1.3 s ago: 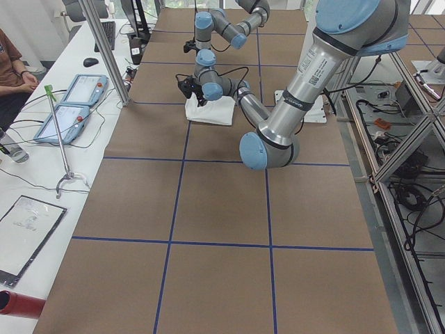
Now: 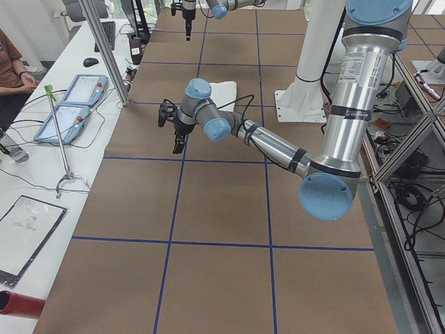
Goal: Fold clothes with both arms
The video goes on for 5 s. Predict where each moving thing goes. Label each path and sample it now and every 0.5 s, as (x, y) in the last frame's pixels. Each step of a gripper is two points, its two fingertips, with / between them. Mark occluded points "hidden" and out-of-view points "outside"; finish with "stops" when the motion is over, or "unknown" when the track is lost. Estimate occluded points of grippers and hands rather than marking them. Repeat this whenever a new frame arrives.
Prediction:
robot's left gripper: (176, 151)/(177, 134) (152, 197)/(161, 179) (155, 234)/(169, 213) (164, 244)/(176, 222) (174, 254)/(185, 231) (178, 258)/(187, 233) (184, 264)/(192, 239) (189, 261)/(196, 236) (194, 243)/(200, 219) (198, 241)/(204, 216) (198, 242)/(204, 217)
robot's right gripper: (188, 43)/(189, 34) (199, 21)/(197, 14) (212, 8)/(209, 2) (220, 3)/outside (221, 1)/outside (225, 5)/outside stops

